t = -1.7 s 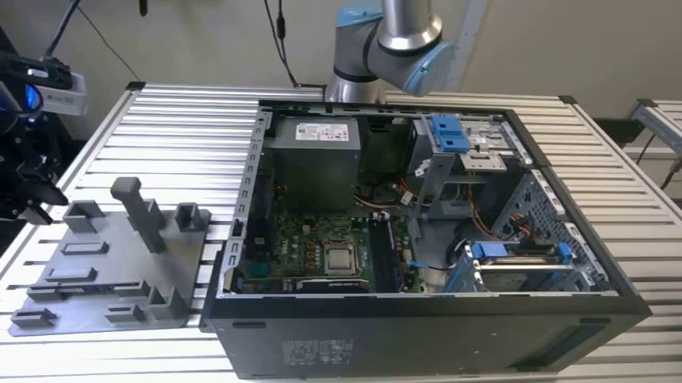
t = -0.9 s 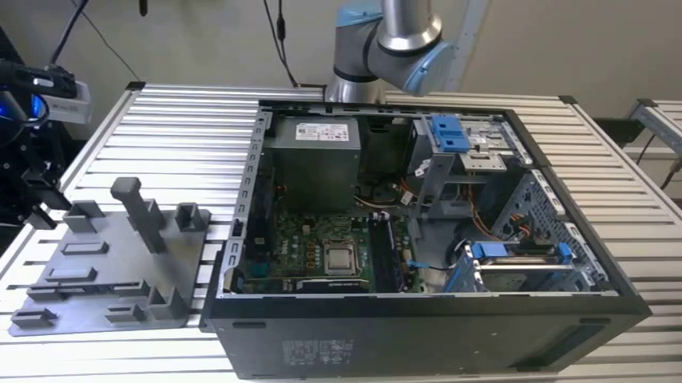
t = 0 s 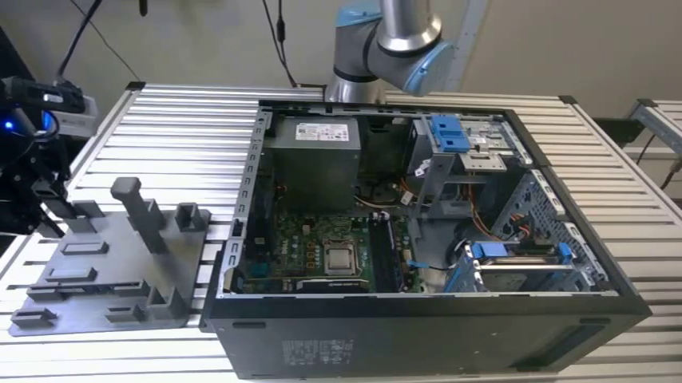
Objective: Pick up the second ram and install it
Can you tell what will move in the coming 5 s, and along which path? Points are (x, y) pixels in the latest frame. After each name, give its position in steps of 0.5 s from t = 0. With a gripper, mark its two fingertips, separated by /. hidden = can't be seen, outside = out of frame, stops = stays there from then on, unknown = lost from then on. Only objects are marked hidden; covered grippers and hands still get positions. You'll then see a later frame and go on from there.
gripper: (67, 218)/(56, 236) (71, 222)/(60, 241) (74, 227)/(64, 245) (78, 231)/(68, 249) (80, 234)/(70, 253) (83, 238)/(74, 257) (85, 241)/(77, 260) (87, 244)/(79, 262) (87, 249)/(79, 267) (85, 255)/(77, 274) (84, 260)/(76, 279)

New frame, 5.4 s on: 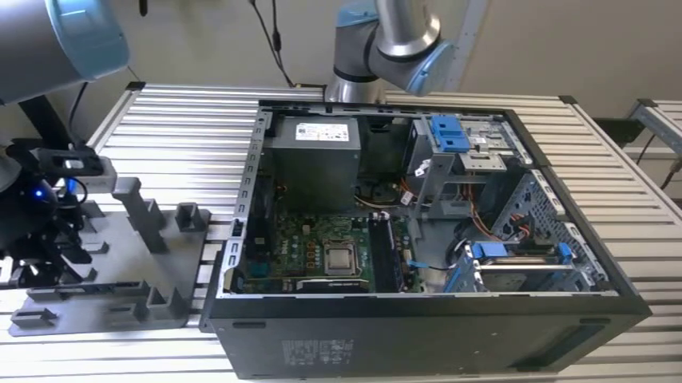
gripper: (83, 263)/(75, 282) (83, 268)/(76, 287) (86, 272)/(79, 291) (89, 275)/(83, 294) (92, 278)/(85, 297) (92, 278)/(85, 297) (90, 283)/(87, 292) (89, 287)/(88, 289) (89, 287)/(88, 289) (89, 287)/(88, 289) (83, 281)/(82, 284)

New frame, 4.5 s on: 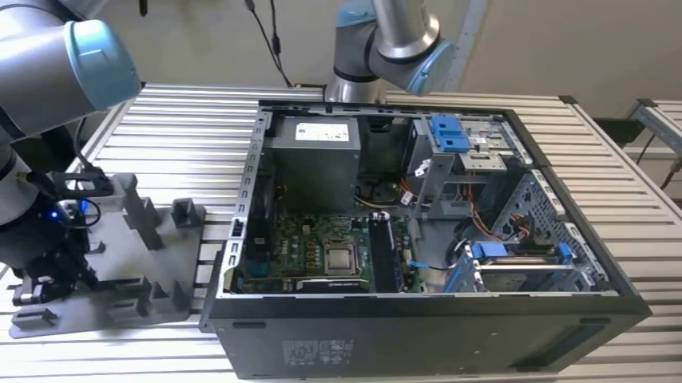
RAM stick: (87, 287) (80, 280) (73, 272) (65, 264) (57, 256) (48, 246) (38, 236) (27, 224) (13, 211) (5, 200) (4, 190)
gripper: (89, 287)/(88, 289) (83, 281)/(82, 284) (75, 273)/(74, 275) (68, 265)/(67, 267) (60, 256)/(59, 259) (51, 247)/(50, 250) (42, 237)/(41, 240) (32, 226)/(30, 229) (19, 213)/(18, 216) (5, 198)/(3, 201) outside

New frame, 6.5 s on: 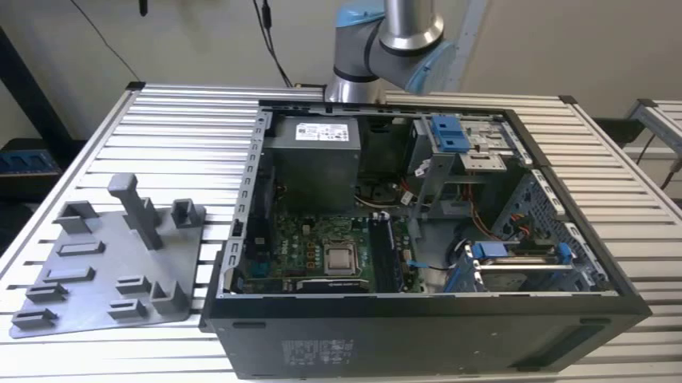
RAM stick: (0, 163) (0, 163) (0, 163) (0, 163) (1, 163) (4, 163) (15, 163) (32, 164) (51, 164) (69, 164) (93, 164)
gripper: outside outside outside outside outside (0, 161)/outside (18, 161)/(16, 164) (35, 160)/(33, 163) (53, 160)/(52, 163) (71, 160)/(69, 163) (91, 160)/(90, 163)

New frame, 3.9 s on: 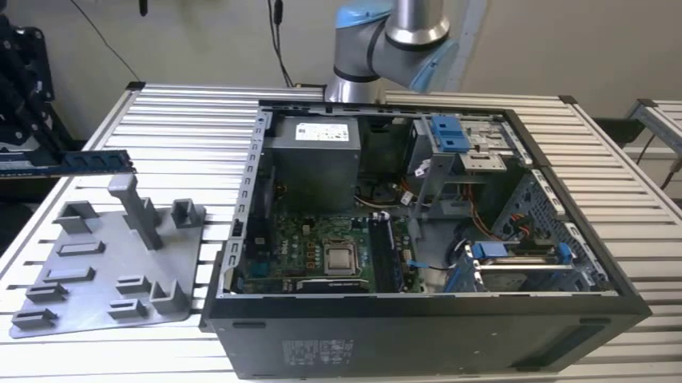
RAM stick: (47, 164) (65, 164) (88, 164) (113, 164) (139, 164) (159, 164) (170, 164) (181, 165) (190, 165) (197, 165) (208, 164)
gripper: (50, 160)/(48, 163) (67, 160)/(66, 163) (86, 160)/(85, 163) (111, 160)/(110, 163) (137, 160)/(136, 163) (161, 160)/(160, 163) (175, 160)/(175, 163) (185, 160)/(184, 163) (191, 160)/(190, 163) (199, 160)/(198, 162) (205, 160)/(204, 162)

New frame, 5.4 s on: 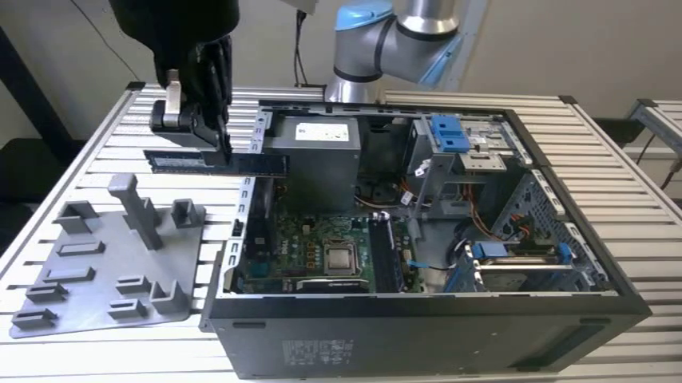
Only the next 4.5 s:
RAM stick: (217, 164) (243, 164) (267, 164) (290, 164) (314, 164) (339, 164) (362, 165) (385, 165) (408, 165) (426, 164)
gripper: (216, 158)/(215, 161) (240, 158)/(239, 161) (265, 158)/(264, 161) (289, 158)/(289, 161) (313, 158)/(313, 160) (337, 158)/(337, 160) (361, 157)/(361, 160) (384, 157)/(384, 160) (407, 157)/(408, 160) (426, 157)/(427, 160)

